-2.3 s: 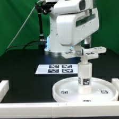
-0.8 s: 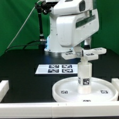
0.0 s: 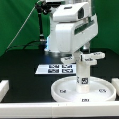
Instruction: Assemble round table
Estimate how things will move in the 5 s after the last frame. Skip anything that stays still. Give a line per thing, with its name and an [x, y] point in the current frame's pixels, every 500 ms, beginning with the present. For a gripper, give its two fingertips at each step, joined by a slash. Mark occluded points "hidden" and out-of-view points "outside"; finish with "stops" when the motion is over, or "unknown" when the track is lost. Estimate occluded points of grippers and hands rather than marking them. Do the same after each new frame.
gripper: [80, 61]/[86, 56] [80, 61]/[86, 56] [79, 61]/[86, 56] [77, 61]/[88, 56] [77, 60]/[91, 57] [78, 59]/[92, 58] [80, 59]/[91, 59] [80, 59]/[90, 60] [78, 54]/[93, 54] [78, 49]/[95, 48] [78, 49]/[100, 46]

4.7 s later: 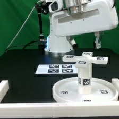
gripper: [77, 50]/[97, 48] [80, 49]/[102, 46] [80, 50]/[100, 46] [85, 51]/[95, 47] [91, 52]/[90, 48] [94, 53]/[85, 48] [96, 55]/[81, 50] [94, 59]/[79, 54] [94, 62]/[79, 56] [93, 64]/[79, 58] [93, 61]/[80, 55]

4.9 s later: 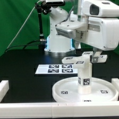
white cylindrical table leg: [85, 77] [85, 77] [85, 77] [84, 77] [82, 76] [82, 76] [83, 76] [84, 76] stops
white round tabletop: [85, 92] [85, 92] [85, 91] [85, 91] [83, 90] [82, 90] [84, 90] [85, 90] stops
gripper: [93, 61]/[80, 55] [92, 64]/[79, 57] [90, 63]/[81, 59] [88, 63]/[82, 59] [80, 64]/[84, 59] [78, 63]/[87, 59] [76, 62]/[89, 59] [78, 62]/[93, 60] [78, 61]/[92, 61] [79, 61]/[90, 62] [83, 60]/[87, 63]

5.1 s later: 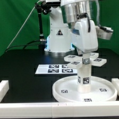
gripper: [83, 60]/[86, 63] [85, 60]/[85, 64] [86, 54]/[87, 59] [87, 50]/[90, 53] [83, 52]/[99, 52] [81, 53]/[102, 51] [80, 55]/[102, 50] [78, 55]/[98, 51] [80, 56]/[92, 52] [81, 57]/[87, 53] [83, 59]/[84, 55]

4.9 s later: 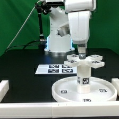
white cross-shaped table base: [84, 61] [84, 61] [84, 61] [83, 61] [83, 61] [83, 61] [83, 60] [82, 60] [82, 59] [82, 59] [84, 59]
gripper: [83, 59]/[84, 55] [83, 61]/[84, 57] [82, 64]/[84, 59] [82, 63]/[84, 60] [80, 63]/[85, 60] [76, 63]/[88, 60] [76, 62]/[90, 60] [75, 62]/[90, 60] [76, 60]/[89, 60] [77, 60]/[88, 60] [83, 59]/[86, 61]

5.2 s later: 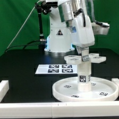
white cross-shaped table base: [85, 59] [84, 61] stops
gripper: [84, 59]/[85, 61] [84, 58]/[85, 61] [83, 52]/[87, 54] [81, 55]/[96, 55] [79, 56]/[100, 54] [79, 57]/[101, 53] [79, 58]/[98, 53] [80, 59]/[89, 54] [82, 62]/[83, 56] [83, 63]/[82, 58] [83, 65]/[83, 59]

